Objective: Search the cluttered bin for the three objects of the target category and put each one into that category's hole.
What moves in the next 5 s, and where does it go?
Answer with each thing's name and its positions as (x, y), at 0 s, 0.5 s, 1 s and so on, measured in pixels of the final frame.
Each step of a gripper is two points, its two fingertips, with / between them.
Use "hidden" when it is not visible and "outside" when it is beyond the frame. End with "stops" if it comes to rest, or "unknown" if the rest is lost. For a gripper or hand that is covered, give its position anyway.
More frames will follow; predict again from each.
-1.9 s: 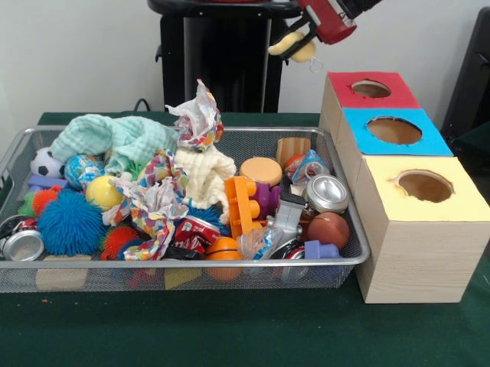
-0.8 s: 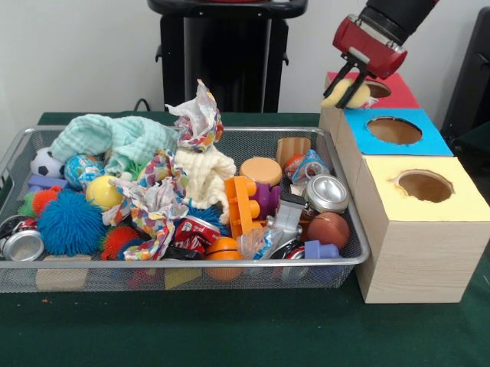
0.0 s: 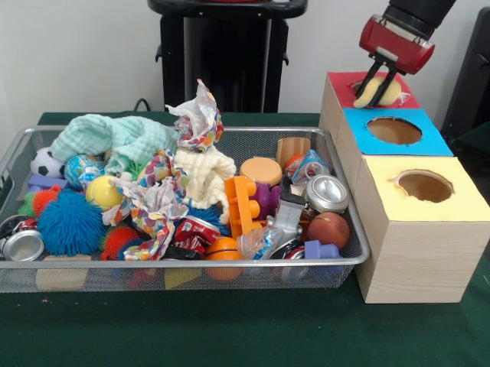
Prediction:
yellow plush toy: (379, 92) (382, 88) (380, 83) (372, 80) (361, 73) (354, 72) (351, 72) (349, 74) (348, 75) (345, 76) (344, 76)
gripper: (362, 101)/(360, 100) (366, 98)/(364, 97) (368, 92)/(366, 91) (360, 90)/(358, 88) (346, 80)/(344, 79) (339, 78)/(337, 77) (338, 79)/(336, 77) (339, 86)/(324, 73) (340, 86)/(322, 70) (339, 85)/(321, 69) (335, 88)/(317, 72)

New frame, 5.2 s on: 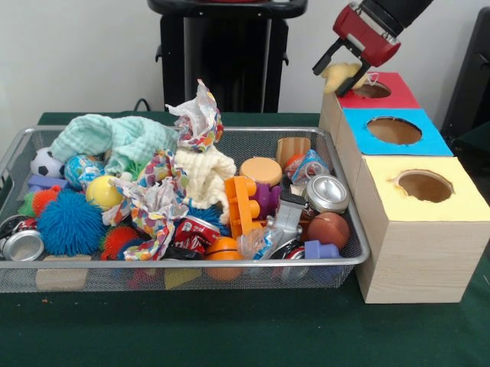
yellow plush toy: (344, 76) (344, 76) (344, 76) (344, 76) (351, 78) (362, 81) stops
gripper: (334, 90)/(317, 74) (334, 92)/(317, 76) (333, 94)/(317, 78) (336, 98)/(319, 82) (345, 99)/(327, 84) (370, 105)/(352, 91) (375, 107)/(355, 94) (380, 108)/(359, 95) (369, 91)/(348, 78) (358, 64)/(335, 50) (365, 51)/(343, 37)

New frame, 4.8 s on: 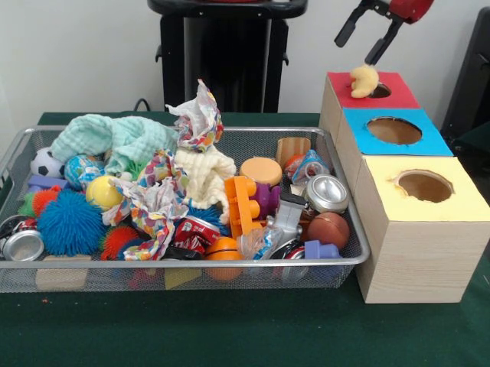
gripper: (362, 57)/(340, 44) (368, 45)/(347, 31) (376, 39)/(354, 26) (367, 30)/(367, 30) (367, 36)/(367, 36) (363, 49)/(363, 49) (366, 59)/(366, 59) (368, 80)/(368, 80) (362, 86)/(362, 86) (357, 84)/(357, 84) (338, 55)/(338, 55)

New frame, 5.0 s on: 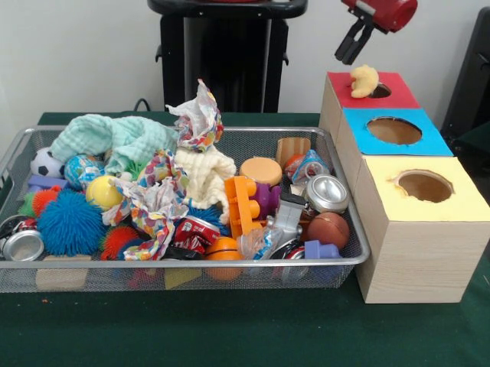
gripper: (340, 60)/(340, 60) (349, 44)/(349, 44) (350, 43)/(350, 43) (314, 63)/(314, 63) (320, 72)/(320, 72) (327, 60)/(327, 60) (335, 53)/(335, 53) (342, 54)/(342, 54) (342, 69)/(342, 69) (340, 77)/(340, 77) (340, 78)/(340, 78)

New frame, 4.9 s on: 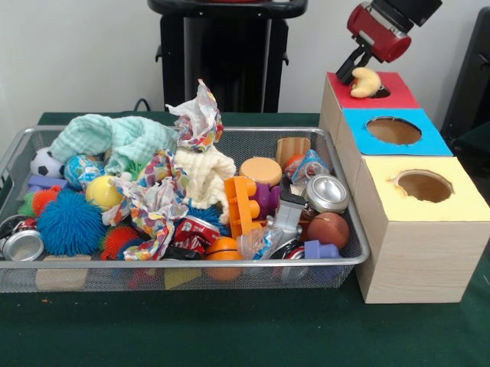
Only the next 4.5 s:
yellow plush toy: (366, 83) (366, 83) (367, 83) (369, 83) (370, 84) (374, 85) (377, 86) hidden hidden hidden
gripper: (340, 78)/(340, 78) (338, 81)/(338, 81) (337, 85)/(337, 85) (336, 86)/(336, 86) (338, 87)/(338, 87) (342, 90)/(342, 90) (353, 92)/(353, 92) (375, 89)/(375, 89) (382, 76)/(382, 76) (354, 58)/(354, 58)

